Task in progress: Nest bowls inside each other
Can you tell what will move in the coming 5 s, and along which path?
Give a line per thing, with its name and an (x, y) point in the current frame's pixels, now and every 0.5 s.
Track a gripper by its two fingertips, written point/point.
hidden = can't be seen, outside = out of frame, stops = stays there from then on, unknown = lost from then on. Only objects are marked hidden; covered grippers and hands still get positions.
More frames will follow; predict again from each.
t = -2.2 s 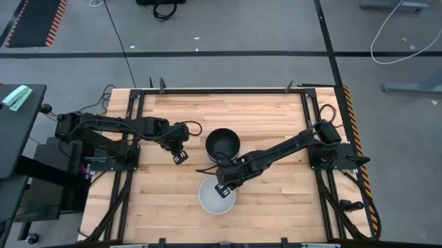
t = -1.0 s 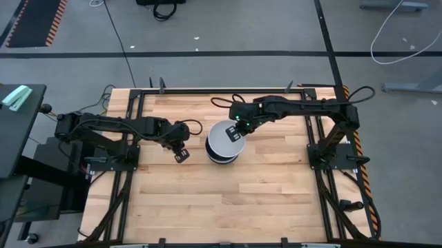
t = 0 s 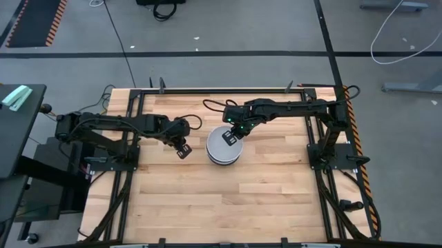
robot's left gripper: (186, 142)/(186, 143) (185, 142)/(186, 143) (186, 142)/(186, 143) (186, 142)/(186, 143) (186, 142)/(186, 143) (199, 133)/(199, 133) (210, 135)/(210, 135) (213, 141)/(213, 141) (215, 132)/(216, 133) (194, 124)/(195, 125) (178, 120)/(179, 121)
robot's right gripper: (235, 136)/(236, 135) (234, 139)/(237, 137) (237, 129)/(240, 127) (234, 133)/(234, 132) (236, 135)/(236, 135) (232, 133)/(232, 133) (233, 136)/(233, 136) (233, 139)/(233, 139) (235, 134)/(235, 133) (243, 135)/(244, 135) (253, 145)/(253, 144)

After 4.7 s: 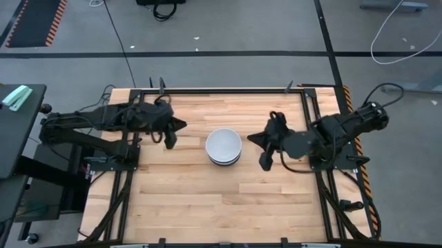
robot's left gripper: (186, 123)/(187, 124) (177, 119)/(178, 120) (177, 121)/(178, 122) (176, 132)/(176, 134) (178, 141)/(178, 142) (159, 128)/(158, 129) (145, 123)/(145, 124) (143, 122)/(142, 123) (151, 128)/(151, 129) (158, 132)/(157, 134) (159, 133)/(158, 134)
robot's right gripper: (248, 137)/(248, 137) (258, 148)/(258, 148) (270, 149)/(270, 148) (280, 157)/(280, 156) (290, 156)/(290, 155) (310, 138)/(309, 137) (320, 131)/(319, 130) (326, 124)/(325, 123) (322, 128)/(321, 128) (314, 137)/(313, 137) (313, 135)/(312, 134)

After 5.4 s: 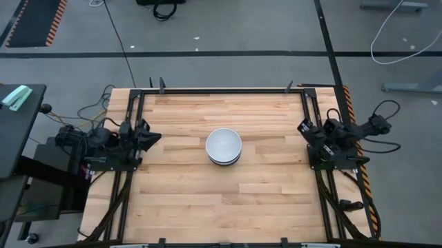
robot's left gripper: (161, 135)/(161, 136) (163, 136)/(162, 137) (162, 137)/(162, 138) (167, 139)/(167, 140) (168, 139)/(168, 140) (165, 152)/(165, 153) (166, 155)/(165, 156) (171, 148)/(170, 149) (173, 141)/(173, 142) stops
robot's right gripper: (303, 133)/(302, 133) (297, 133)/(296, 132) (296, 132)/(295, 132) (286, 139)/(285, 138) (282, 141)/(282, 140) (286, 141)/(285, 141) (287, 144)/(286, 143) (283, 142)/(283, 141) (277, 135)/(277, 134) (274, 138)/(274, 137) (274, 139)/(274, 138)

